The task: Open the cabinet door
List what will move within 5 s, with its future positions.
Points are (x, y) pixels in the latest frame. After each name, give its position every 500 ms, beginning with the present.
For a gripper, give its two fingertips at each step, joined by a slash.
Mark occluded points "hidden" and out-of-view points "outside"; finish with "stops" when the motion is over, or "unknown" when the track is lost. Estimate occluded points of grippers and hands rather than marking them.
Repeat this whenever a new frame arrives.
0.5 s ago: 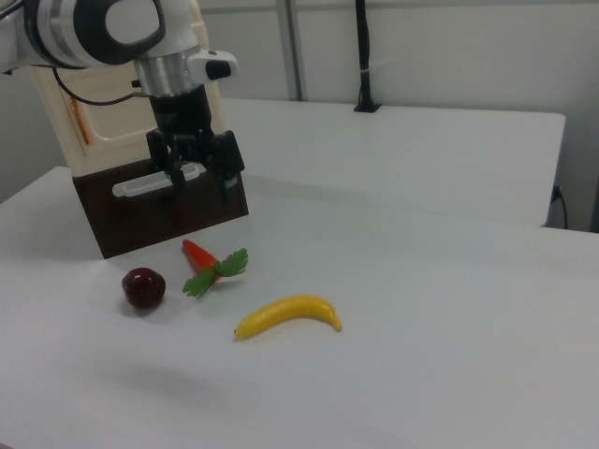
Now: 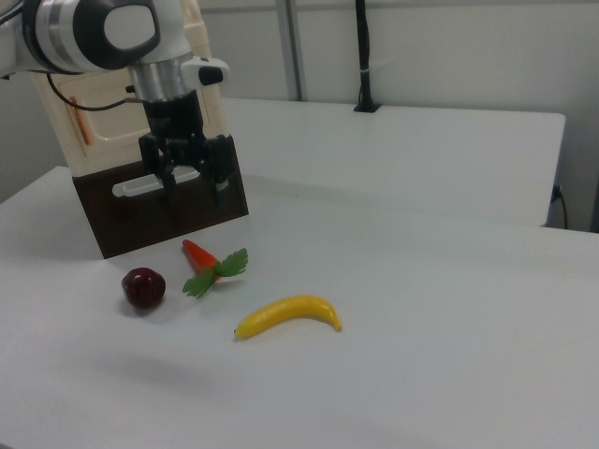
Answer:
black robot gripper: (172, 200)/(219, 205) (139, 171)/(189, 172) (106, 142)/(159, 138) (85, 128)/(132, 122) (73, 125)/(109, 120) (66, 123)/(93, 117) (69, 120)/(88, 116) (71, 117)/(83, 115) (66, 116)/(89, 112) (59, 115)/(97, 108) (52, 113)/(105, 104)

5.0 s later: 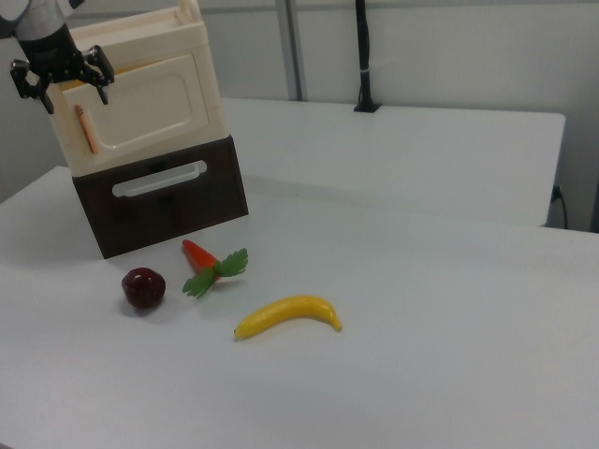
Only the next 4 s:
cream cabinet door with orange handle: (140, 109) (141, 109) (141, 109) (146, 112) (160, 114) (183, 114) (202, 114) (206, 113) (211, 112)
black robot gripper: (51, 113)/(106, 104) (40, 109)/(93, 99) (29, 104)/(80, 93) (33, 109)/(84, 96) (58, 119)/(108, 107) (94, 128)/(142, 123) (127, 140)/(172, 142) (148, 170)/(191, 172) (168, 199)/(210, 203)

